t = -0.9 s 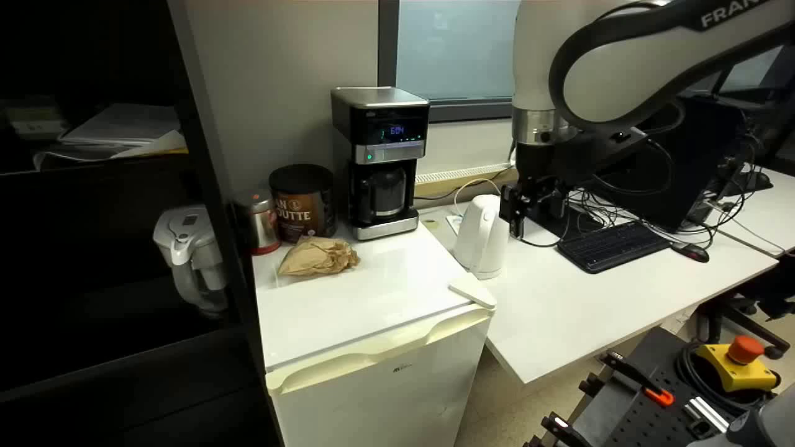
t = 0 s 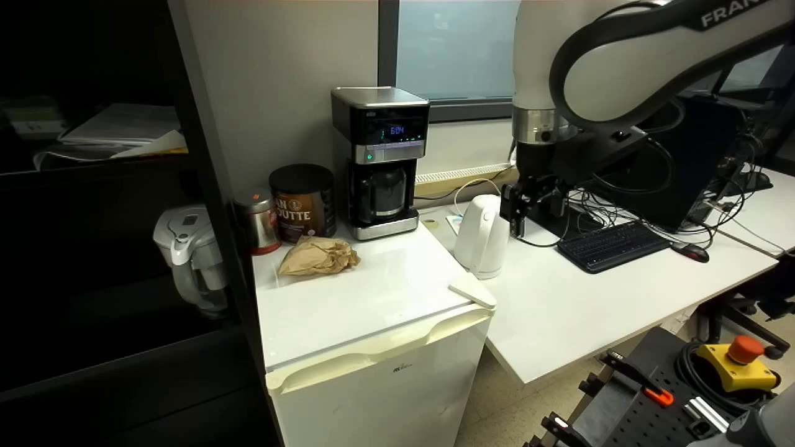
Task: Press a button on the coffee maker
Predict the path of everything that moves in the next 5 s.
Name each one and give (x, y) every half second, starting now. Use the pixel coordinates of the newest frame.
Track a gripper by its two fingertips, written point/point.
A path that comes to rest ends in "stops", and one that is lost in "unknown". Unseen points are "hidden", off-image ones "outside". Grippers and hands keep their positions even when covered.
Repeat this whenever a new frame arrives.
gripper: (555, 213)/(519, 233) (538, 194)/(514, 221) (494, 186)/(487, 208) (460, 177)/(460, 181) (434, 154)/(434, 155) (422, 147)/(422, 149) (413, 144)/(413, 146) (412, 145)/(412, 146) (407, 181)/(407, 181) (413, 202)/(413, 202) (419, 209)/(419, 210)

